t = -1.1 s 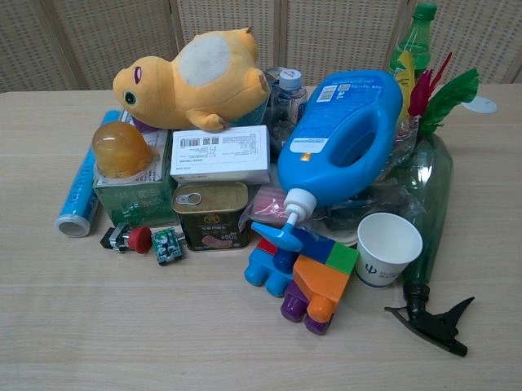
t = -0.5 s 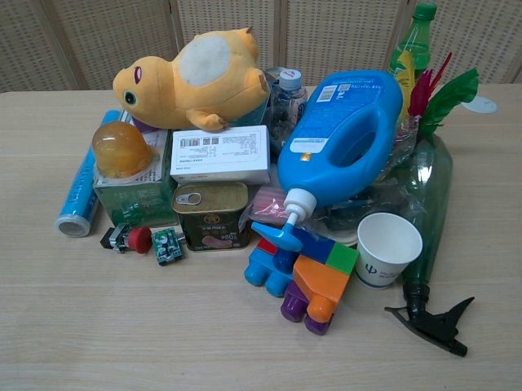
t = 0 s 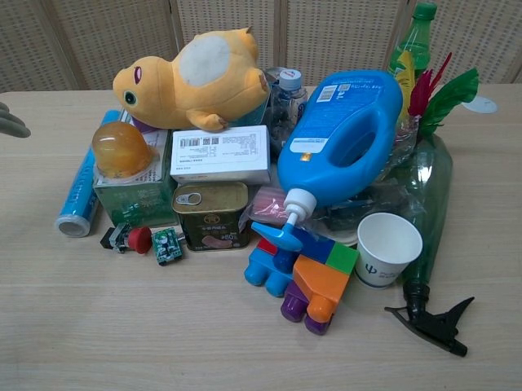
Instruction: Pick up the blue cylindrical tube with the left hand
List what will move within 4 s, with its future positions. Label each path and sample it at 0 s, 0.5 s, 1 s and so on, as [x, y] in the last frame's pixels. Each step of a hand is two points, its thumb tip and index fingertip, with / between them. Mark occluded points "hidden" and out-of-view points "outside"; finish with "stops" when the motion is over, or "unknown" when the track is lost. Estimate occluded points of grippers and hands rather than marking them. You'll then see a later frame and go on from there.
blue cylindrical tube: [90, 173] [90, 173] [90, 173] [79, 175] [60, 178] [52, 147] [54, 98] [72, 41] [116, 8]
left robot hand: [0, 181]/[29, 134] [0, 198]/[62, 151] [18, 210]/[96, 161] [39, 217]/[97, 176] [54, 217]/[88, 189] [49, 180]/[77, 152] [27, 95]/[50, 64] outside outside

